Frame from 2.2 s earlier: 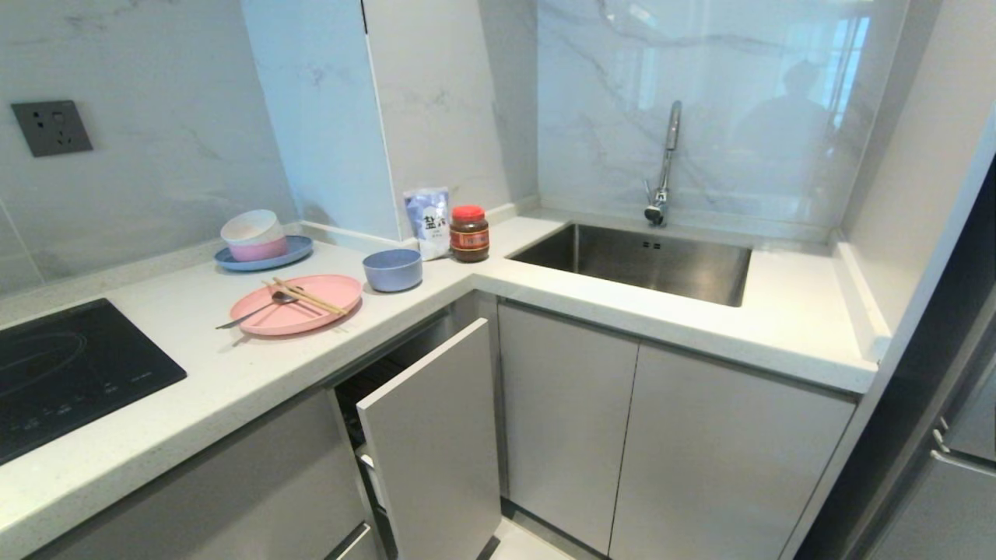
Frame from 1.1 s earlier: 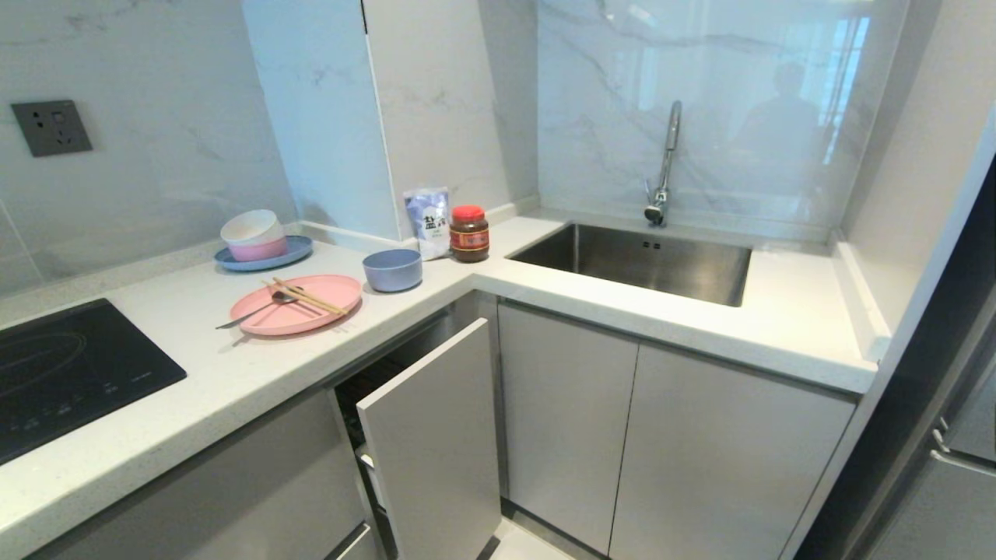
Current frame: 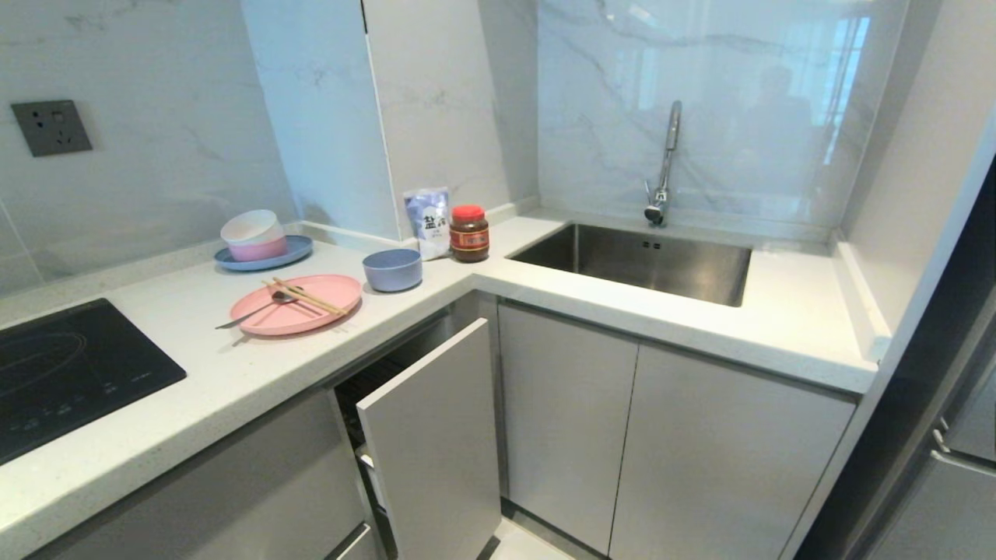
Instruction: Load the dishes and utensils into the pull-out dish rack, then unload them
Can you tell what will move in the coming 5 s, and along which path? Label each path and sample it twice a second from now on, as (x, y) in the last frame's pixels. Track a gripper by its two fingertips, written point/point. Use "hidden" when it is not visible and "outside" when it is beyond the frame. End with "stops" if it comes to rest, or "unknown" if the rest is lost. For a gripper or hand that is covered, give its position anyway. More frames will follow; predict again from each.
pull-out dish rack with grey front panel: (423, 443) (423, 443) (423, 443) (423, 443) (423, 443) (429, 446) (444, 452) (458, 458) (470, 464) (487, 471) (492, 473)
robot's left gripper: outside (189, 179)/(190, 179) (344, 294)/(346, 294) (383, 337)/(385, 337) (398, 361)/(399, 361) (409, 377)/(410, 377) (432, 389)/(433, 390) (461, 404)/(462, 404) (491, 422)/(492, 422) (519, 444)/(520, 444) (525, 447)/(526, 447)

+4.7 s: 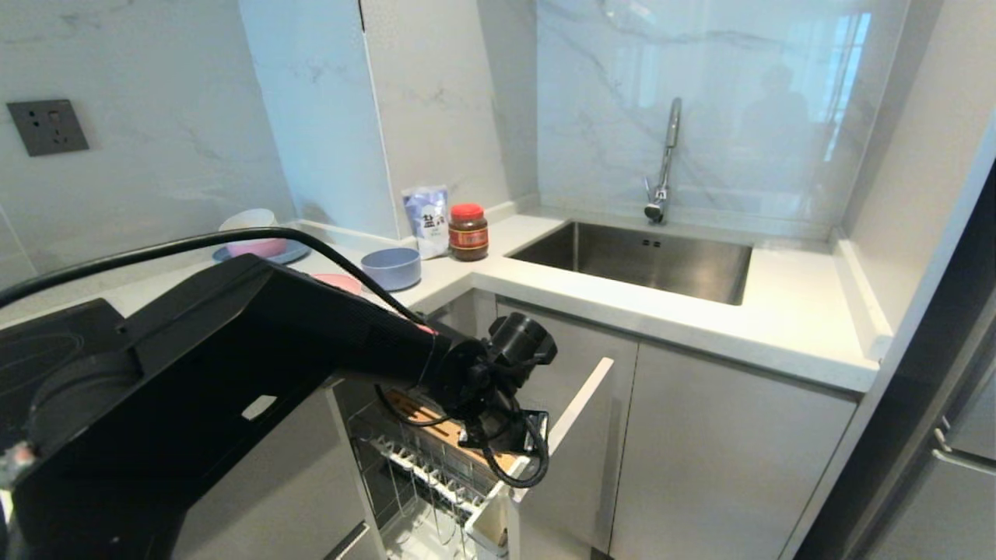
wooden chopstick: hidden hidden hidden (303, 299) (303, 299) (303, 299) (303, 299) (303, 299) (303, 299) (300, 297) (282, 282)
wooden chopstick: hidden hidden hidden (310, 296) (310, 296) (310, 296) (310, 296) (310, 296) (310, 296) (307, 294) (289, 279)
robot's left gripper: (523, 447)/(524, 447) (524, 445)/(525, 445) (503, 387)/(505, 387) (379, 252)/(381, 252) (48, 205)/(50, 205) outside outside outside stops

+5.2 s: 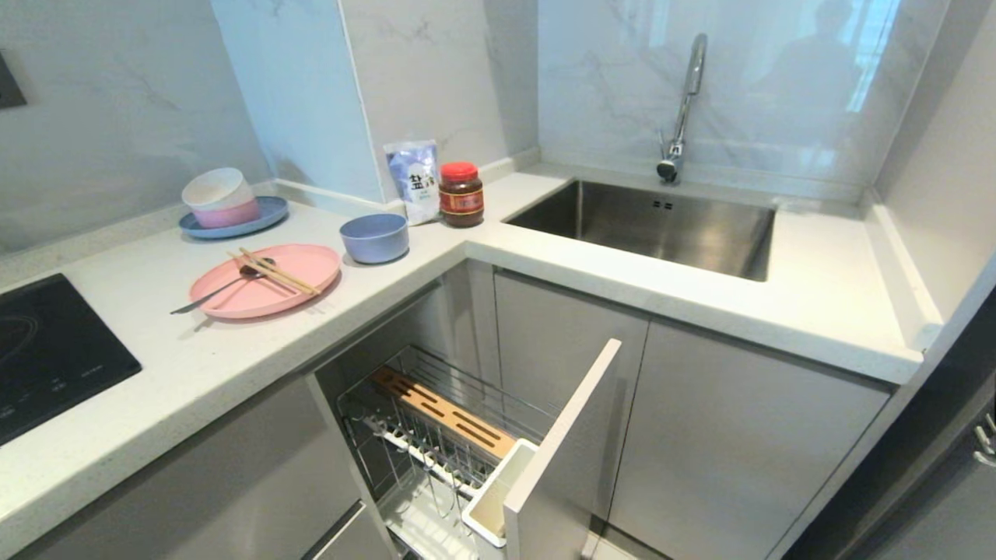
pull-out dish rack with grey front panel: (487, 459) (482, 446) (477, 434) stops
wooden chopstick: (272, 274) (231, 253) (191, 233) (160, 222) stops
wooden chopstick: (280, 271) (241, 250) (203, 228) (173, 216) stops
robot's left gripper: outside outside outside outside outside outside outside outside outside (49, 125)/(51, 124) (113, 189)/(152, 167)

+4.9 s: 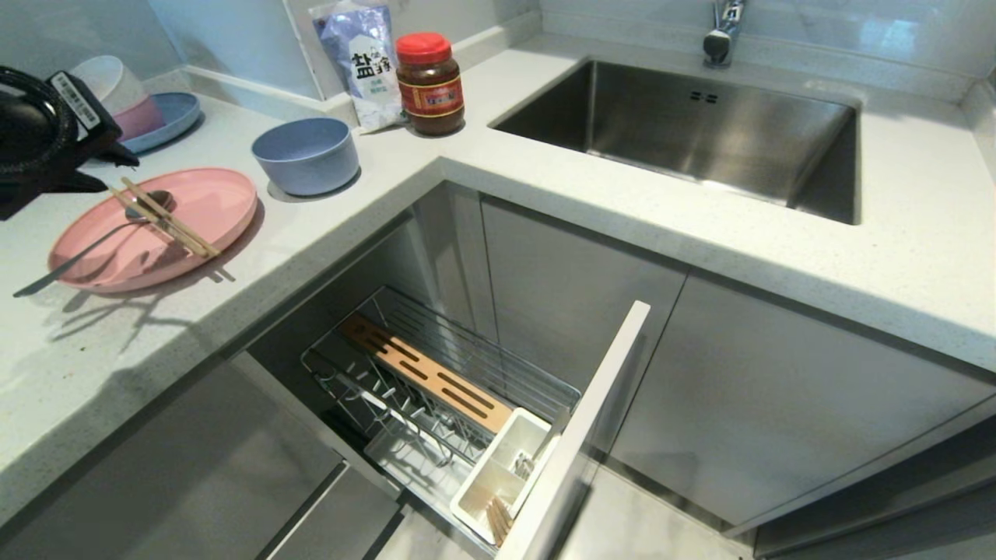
wooden chopstick: (157, 222) (157, 222) (157, 222) (157, 222) (159, 222) (164, 220) (167, 205) (127, 182) (139, 228) (177, 308) (216, 388)
robot's left gripper: (109, 178)/(140, 161) (124, 220)/(199, 182) (140, 237)/(228, 195) (150, 245)/(243, 202) (148, 246)/(243, 202) (173, 235)/(220, 213) (193, 222)/(197, 221) (158, 190)/(162, 188) (130, 122)/(134, 119) (254, 221)/(258, 218) (249, 400)/(253, 400)

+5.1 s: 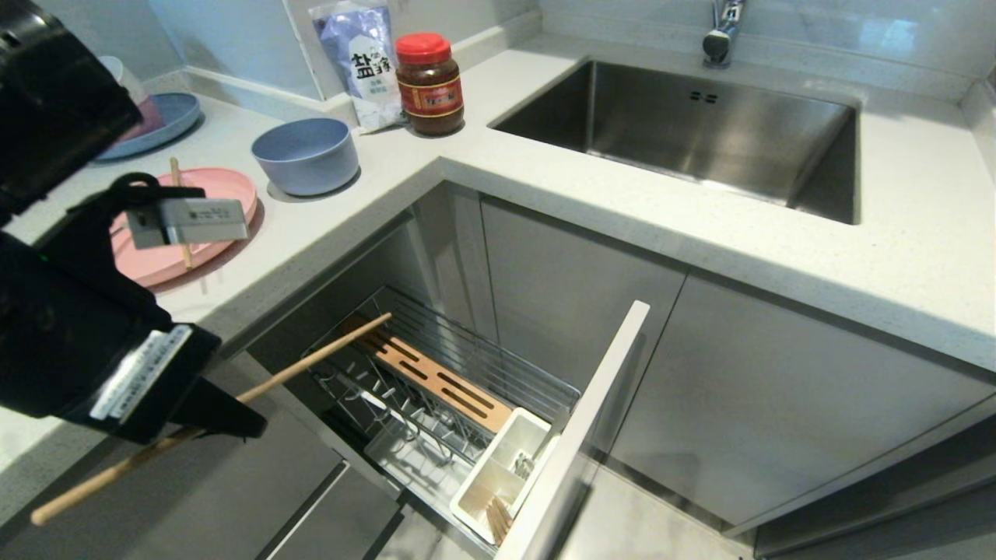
wooden chopstick: (226, 409) (294, 475) (349, 532) (381, 551) (411, 539) (432, 529) (443, 524) (448, 517) (451, 509) stops
robot's left gripper: (257, 429)/(261, 429) (303, 516)/(305, 519) outside outside outside (429, 539)/(431, 542) (444, 534)/(445, 536) (434, 522)/(453, 546) (424, 505)/(465, 552) (399, 457)/(442, 498) (394, 389)/(395, 389)

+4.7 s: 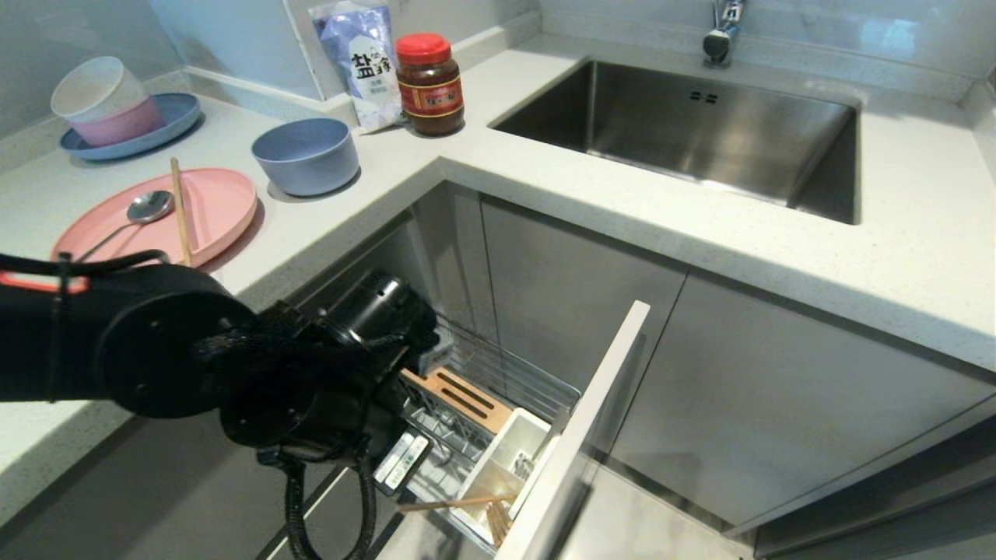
wooden chopstick: (182, 213) hidden (182, 213) (182, 213) (182, 213) (182, 213) (182, 213) (182, 213) (182, 213) (177, 215) (142, 198)
robot's left gripper: (389, 432)/(420, 458) (376, 316)/(377, 317) (212, 130)/(213, 129) (49, 89)/(51, 88) (70, 192)/(121, 172) (104, 227)/(199, 196) (118, 243)/(224, 210) (131, 252)/(239, 218) (147, 248)/(229, 223) (183, 233)/(188, 231) (165, 219)/(170, 217)

